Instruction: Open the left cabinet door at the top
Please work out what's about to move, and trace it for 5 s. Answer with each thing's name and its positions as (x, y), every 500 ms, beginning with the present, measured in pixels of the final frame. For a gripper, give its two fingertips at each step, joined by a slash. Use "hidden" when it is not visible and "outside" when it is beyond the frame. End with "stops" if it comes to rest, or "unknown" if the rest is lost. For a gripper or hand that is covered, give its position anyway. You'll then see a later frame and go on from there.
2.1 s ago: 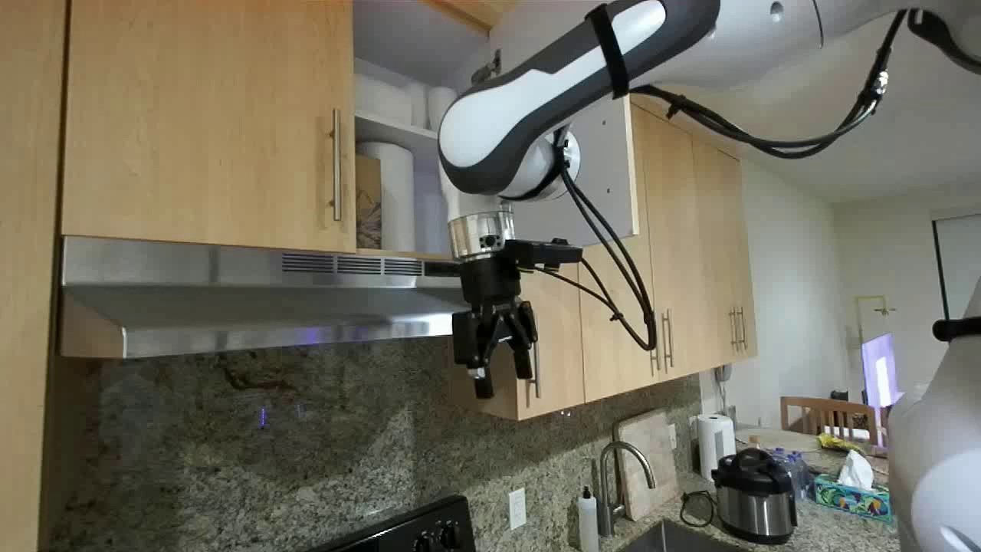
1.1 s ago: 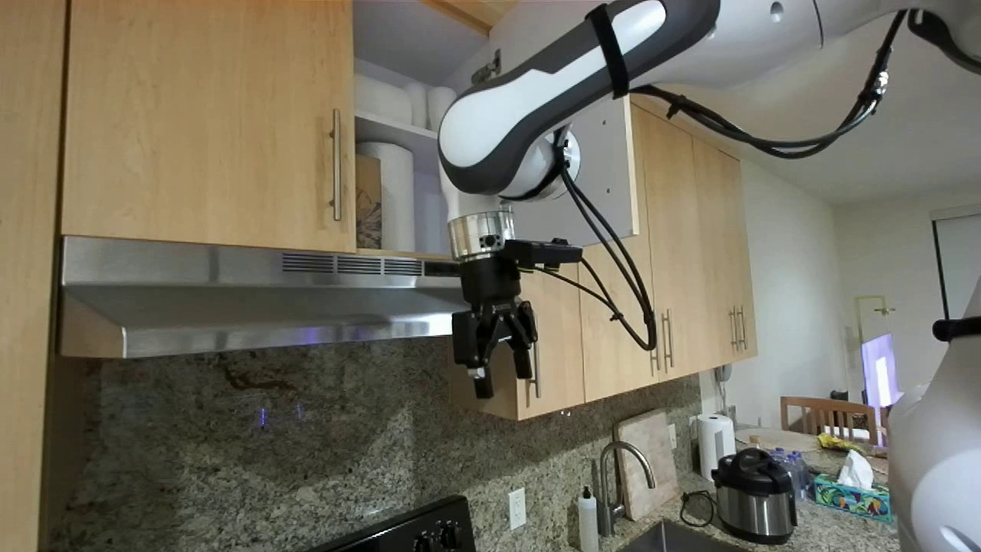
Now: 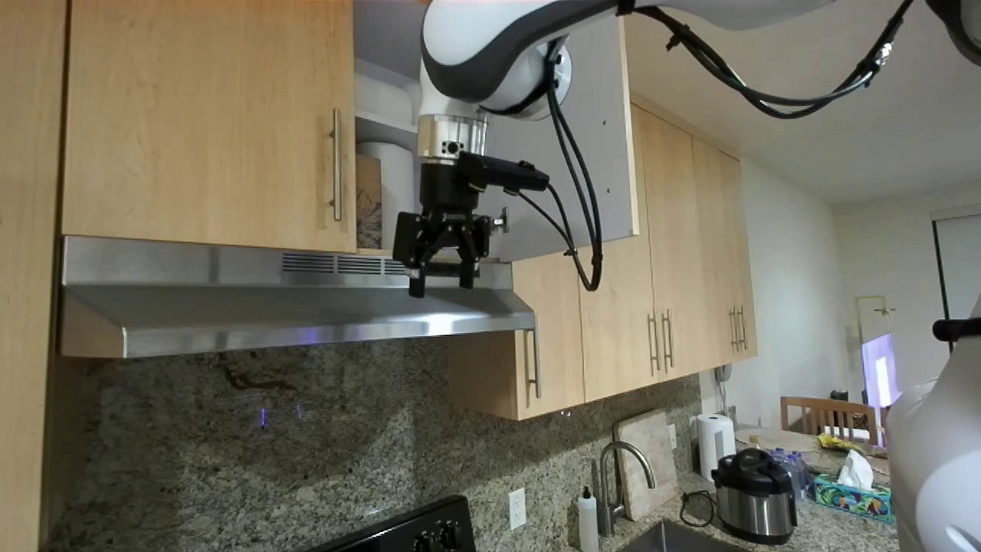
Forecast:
gripper: (465, 288)/(419, 297) (449, 242)/(400, 246) (430, 163)/(383, 164) (397, 132)/(352, 127) (366, 145)/(326, 135) (365, 140)/(324, 130) (363, 130)/(324, 118) (362, 131)/(326, 118) (355, 146)/(320, 133) (348, 154)/(313, 142) (343, 161)/(309, 147)

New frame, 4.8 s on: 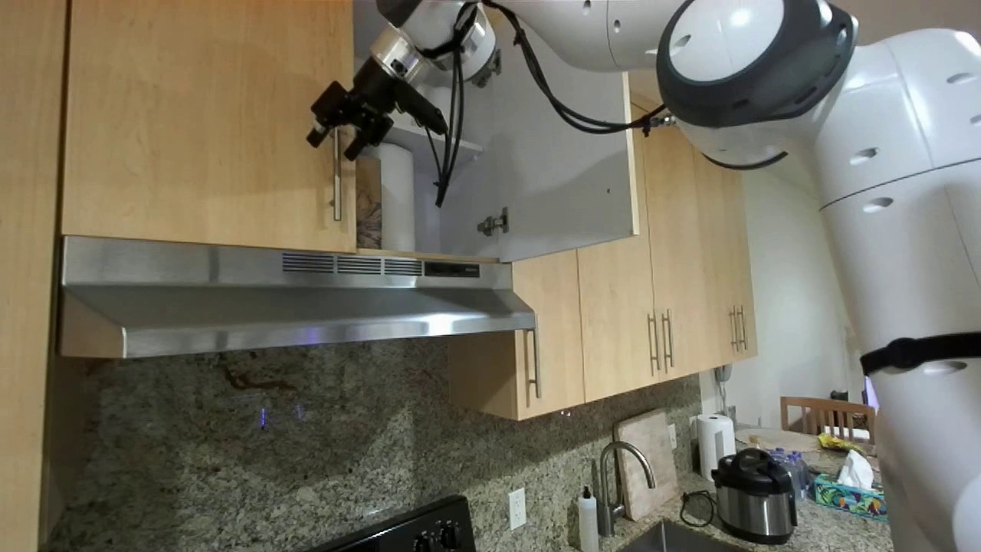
gripper: (347, 158)/(313, 145) (338, 164)/(304, 150) (337, 164)/(306, 147) (337, 162)/(312, 145) (338, 159)/(315, 145) (340, 157)/(317, 148) (341, 149)/(320, 137) (338, 138)/(317, 125) (338, 131)/(318, 122) (338, 121)/(318, 110) (336, 113)/(307, 96)

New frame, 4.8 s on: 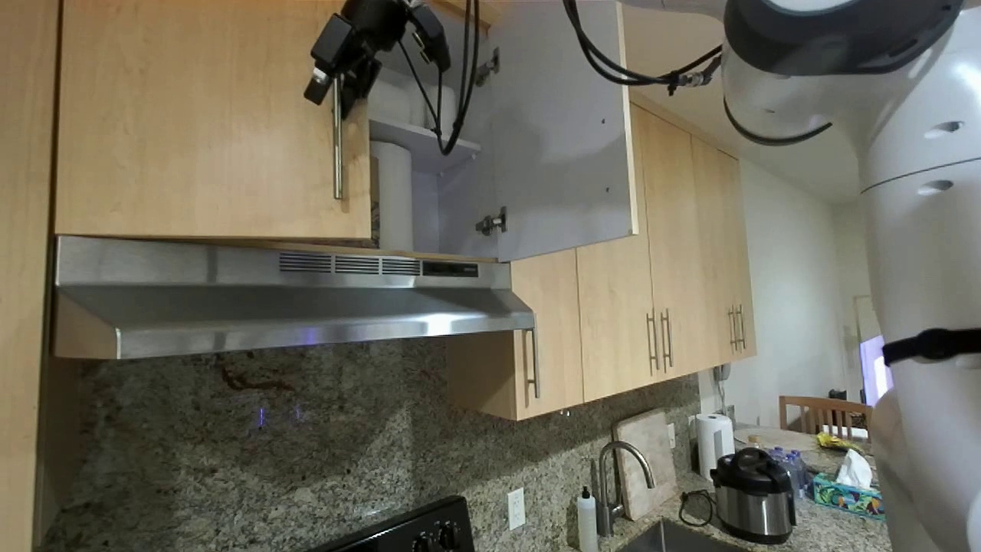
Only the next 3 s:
wooden cabinet door with metal handle: (213, 117) (211, 115) (210, 113) (206, 111) (198, 109) (190, 106) (181, 104)
gripper: (337, 116)/(312, 102) (333, 105)/(297, 85) (319, 82)/(265, 57) (296, 56)/(222, 27) (274, 37)/(187, 6) (252, 20)/outside outside

